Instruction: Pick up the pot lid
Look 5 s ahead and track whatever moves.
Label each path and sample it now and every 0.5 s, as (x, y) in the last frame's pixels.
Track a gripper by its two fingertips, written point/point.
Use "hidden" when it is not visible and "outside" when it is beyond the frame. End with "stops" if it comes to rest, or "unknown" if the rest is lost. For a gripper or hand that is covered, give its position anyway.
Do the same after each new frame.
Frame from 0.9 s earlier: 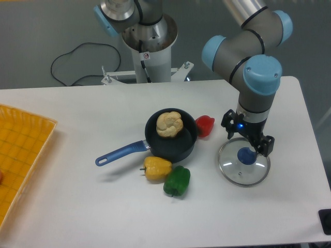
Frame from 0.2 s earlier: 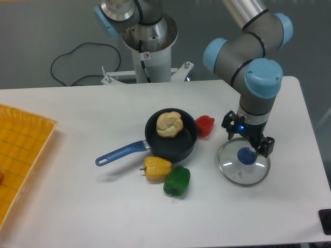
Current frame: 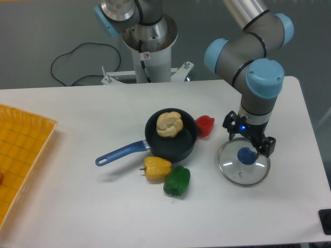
gripper: (256, 157)/(232, 139) (259, 155)/(234, 139) (261, 151)/(236, 138) (263, 156)/(238, 142) (266, 159)/(241, 146) (264, 162)/(240, 148) (262, 165)/(237, 151) (261, 166)/(237, 152) (259, 165)/(240, 153) (257, 164)/(242, 155) (258, 163)/(243, 154)

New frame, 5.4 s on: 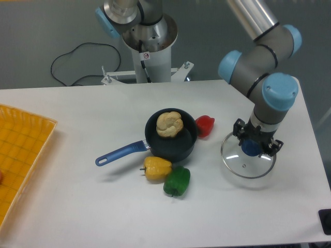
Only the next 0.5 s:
glass pot lid with blue knob: (248, 154) (246, 144)
gripper: (258, 154)/(243, 145) (254, 139)/(239, 130)

